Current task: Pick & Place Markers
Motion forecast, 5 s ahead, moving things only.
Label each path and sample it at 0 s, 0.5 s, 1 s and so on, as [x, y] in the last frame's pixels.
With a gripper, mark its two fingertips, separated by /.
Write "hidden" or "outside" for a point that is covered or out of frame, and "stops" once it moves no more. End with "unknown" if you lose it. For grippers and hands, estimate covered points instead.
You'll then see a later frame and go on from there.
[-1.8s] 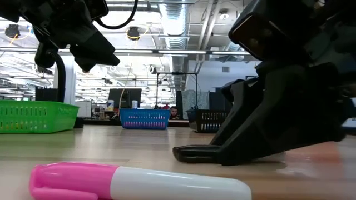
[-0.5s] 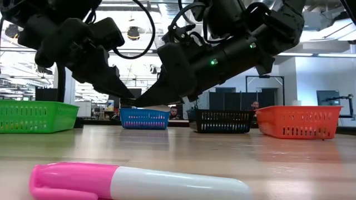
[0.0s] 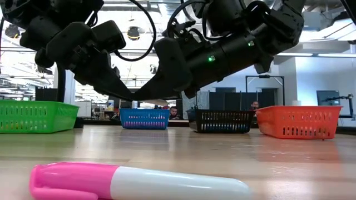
black-capped marker: [144, 99] [135, 95] [126, 91] [82, 86] [41, 83] hidden hidden hidden hidden hidden hidden
pink-capped marker: [140, 184] [140, 184] [140, 184] [140, 184] [140, 184] [140, 184] [140, 184] [140, 184] [139, 184] [135, 183] [128, 168]
robot's left gripper: [133, 99]/[130, 96] [132, 97]/[131, 96] [128, 101]/[127, 99] [67, 80]/[65, 78] [27, 89]/[26, 87] [20, 118]/[16, 120] [57, 82]/[55, 78] [84, 36]/[81, 27] [89, 25]/[84, 15] [90, 23]/[85, 13] [91, 22]/[86, 12]
robot's right gripper: [134, 98]/[136, 99] [132, 97]/[136, 98] [134, 109]/[144, 108] [136, 112]/[146, 112] [136, 112]/[146, 112] [112, 78]/[122, 89] [117, 42]/[133, 85] [145, 170]/[157, 161] outside/[158, 187] outside [113, 162]/[115, 161]

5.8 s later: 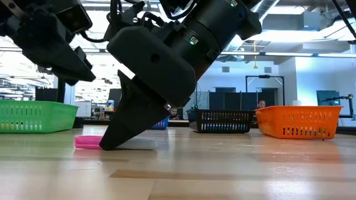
pink-capped marker: [116, 143] [116, 142] [115, 141] [110, 141] [103, 140] [100, 139] [95, 129] [94, 118] [72, 92] [44, 80] hidden
robot's left gripper: [92, 77]/[84, 69] [92, 94]/[80, 84] [102, 108]/[91, 99] [99, 141]/[84, 136] [98, 141]/[92, 140] [95, 143]/[89, 141] [96, 142]/[89, 140] [98, 141]/[93, 140] [79, 87]/[75, 84] [34, 93]/[33, 92] [36, 105]/[33, 106]
robot's right gripper: [107, 155]/[117, 148] [134, 160]/[140, 152] [134, 153]/[135, 153] [123, 148]/[124, 148] [115, 143]/[117, 144] [114, 140]/[116, 140] [108, 133]/[111, 134] [112, 139]/[119, 139] [117, 146]/[132, 145] [117, 147]/[132, 145] [119, 131]/[132, 132]

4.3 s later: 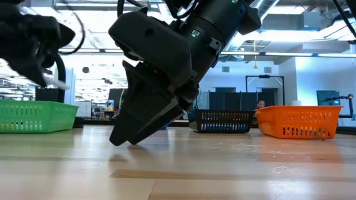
robot's left gripper: [48, 84]/[47, 82] [33, 102]/[31, 101] [54, 67]/[51, 61] [72, 33]/[69, 27] [83, 10]/[77, 4] [93, 27]/[88, 22] [95, 29]/[91, 24] [97, 41]/[92, 36] [98, 57]/[94, 52] [94, 60]/[89, 55] [94, 57]/[89, 52]
robot's right gripper: [117, 147]/[132, 145] [118, 147]/[132, 145] [163, 75]/[168, 75] outside/[224, 6] outside [293, 5]/[283, 13] [289, 25]/[282, 30] [287, 41]/[281, 46] stops

